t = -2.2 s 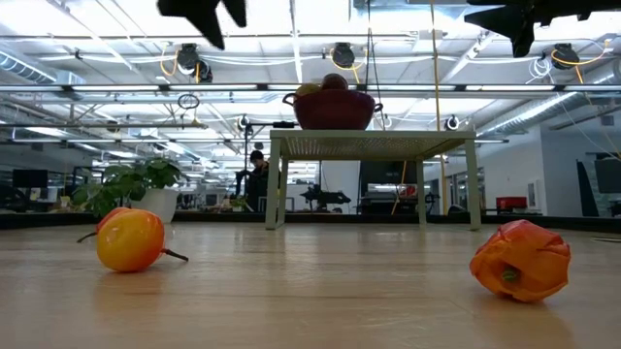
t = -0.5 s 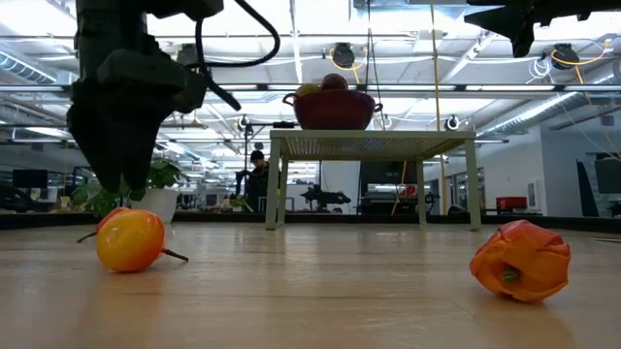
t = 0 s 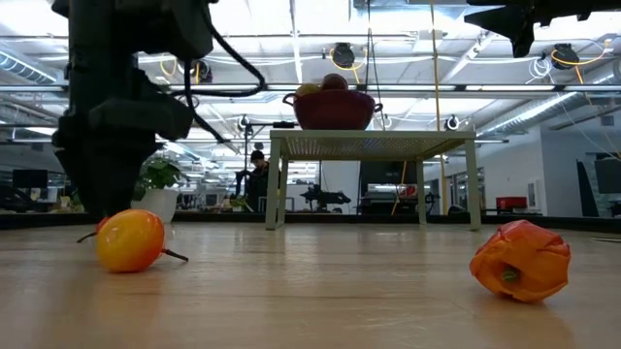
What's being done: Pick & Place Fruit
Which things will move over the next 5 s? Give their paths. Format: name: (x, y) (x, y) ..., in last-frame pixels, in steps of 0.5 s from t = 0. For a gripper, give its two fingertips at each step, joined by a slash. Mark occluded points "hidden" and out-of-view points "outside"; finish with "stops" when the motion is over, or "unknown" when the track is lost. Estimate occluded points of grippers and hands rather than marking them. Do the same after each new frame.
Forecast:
red fruit with stem: (118, 225) (114, 225) (105, 224) (96, 224) (94, 224) (94, 224) (94, 224) (94, 224) (94, 224) (97, 224) (216, 136)
robot's left gripper: (95, 217)/(114, 222) (126, 216)/(142, 219) (97, 232)/(117, 237) (113, 235)/(133, 238) (103, 238)/(126, 239) (102, 234)/(123, 234) (77, 236)/(89, 237) (87, 233)/(99, 237) (86, 233)/(97, 237) (95, 233)/(100, 234) (214, 158)/(221, 154)

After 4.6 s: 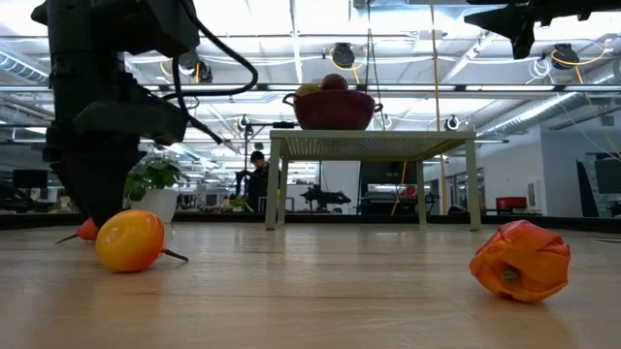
red fruit with stem: (98, 224) (245, 114) (297, 49) (326, 35) (324, 58) (315, 78) hidden hidden hidden hidden hidden
robot's left gripper: (101, 233)/(106, 234) (243, 128)/(249, 124) (304, 46)/(310, 43) (333, 33)/(340, 28) (326, 55)/(333, 52) (321, 75)/(327, 70) (313, 88)/(318, 83) (316, 99)/(321, 94) stops

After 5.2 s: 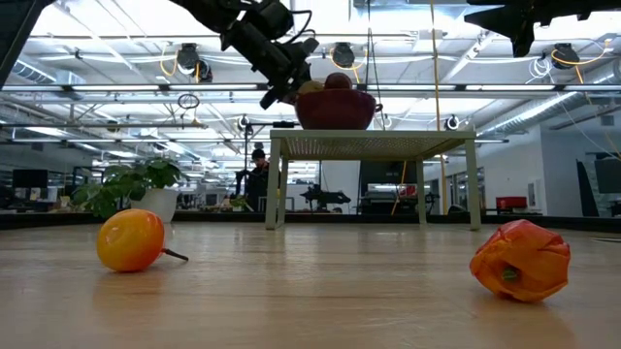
robot's left gripper: (317, 108)/(322, 103) (316, 108)/(324, 100) (313, 104)/(325, 92) (306, 60)/(317, 43) (312, 16)/outside (276, 1)/outside (216, 33)/outside (146, 57)/(186, 6) (118, 91)/(167, 42) (79, 175)/(147, 131) (90, 212)/(167, 175)
robot's right gripper: outside/(462, 15) (463, 2)/(462, 17) (463, 2)/(462, 17) (463, 2)/(462, 17) (463, 7)/(463, 22) (464, 12)/(463, 24) (468, 30)/(467, 41) (476, 32)/(472, 47) (491, 34)/(485, 49) stops

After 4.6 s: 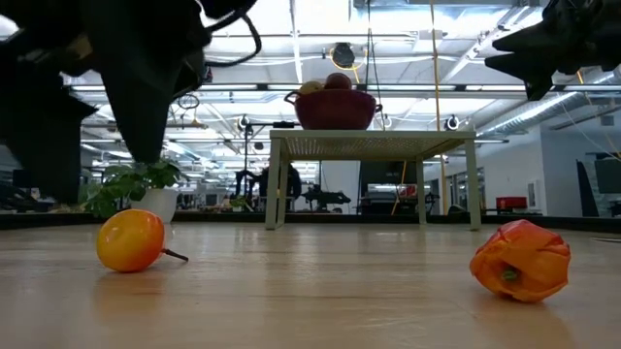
yellow-orange fruit with stem: (131, 240) (131, 240) (131, 240) (128, 239) (152, 227) (264, 150) (321, 30) (314, 39) (318, 60) (331, 84) hidden
robot's left gripper: (66, 201)/(138, 162) (101, 213)/(176, 177) (114, 223)/(185, 194) (90, 269)/(168, 246) (113, 264)/(149, 254) (274, 165)/(294, 150) (323, 30)/(331, 18) (314, 41)/(320, 33) (323, 65)/(330, 60) (334, 87)/(340, 84) (335, 88)/(341, 85)

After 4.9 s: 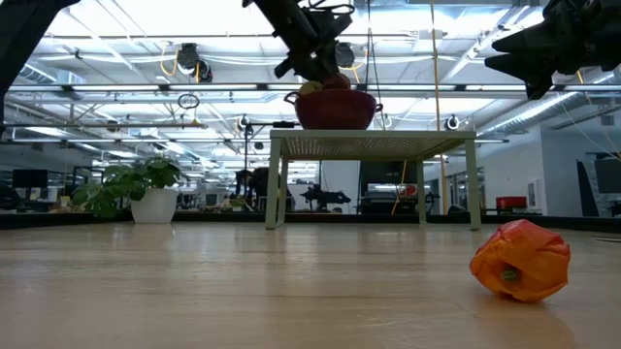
robot's left gripper: (334, 89)/(340, 86) (332, 89)/(343, 84) (329, 76)/(340, 70) (324, 20)/(336, 8) outside outside outside (344, 3)/outside (290, 16)/outside (226, 29)/outside (190, 43)/(183, 18)
robot's right gripper: (491, 37)/(485, 52) (491, 37)/(485, 52) (491, 37)/(485, 52) (491, 37)/(485, 51) (491, 37)/(485, 51) (491, 37)/(485, 52) (491, 35)/(485, 50) (493, 26)/(486, 44) outside/(478, 6) outside outside

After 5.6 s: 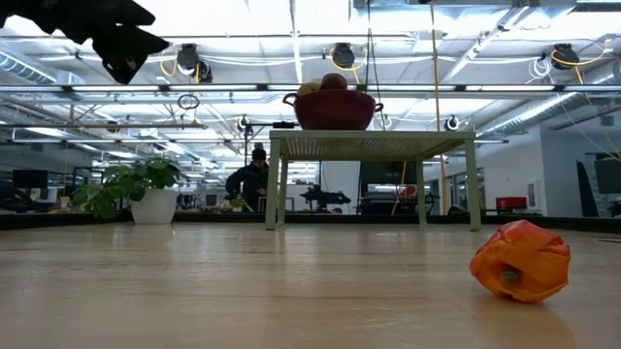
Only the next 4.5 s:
wrinkled orange lantern fruit: (520, 261) (520, 261) (520, 261) (520, 261) (520, 261) (520, 261) (520, 261) (514, 260) (499, 250) (480, 234)
robot's left gripper: (166, 45)/(153, 22) (147, 27)/(126, 1) (139, 23)/outside (137, 22)/outside (137, 22)/outside (137, 22)/outside (137, 22)/outside (137, 22)/outside (133, 30)/(108, 2) (116, 29)/(89, 2)
robot's right gripper: outside outside outside/(456, 17) (525, 100)/(470, 131) (524, 108)/(460, 132) (546, 100)/(447, 137) (563, 126)/(451, 154) (545, 171)/(452, 184) (508, 168)/(463, 177) (486, 150)/(455, 161)

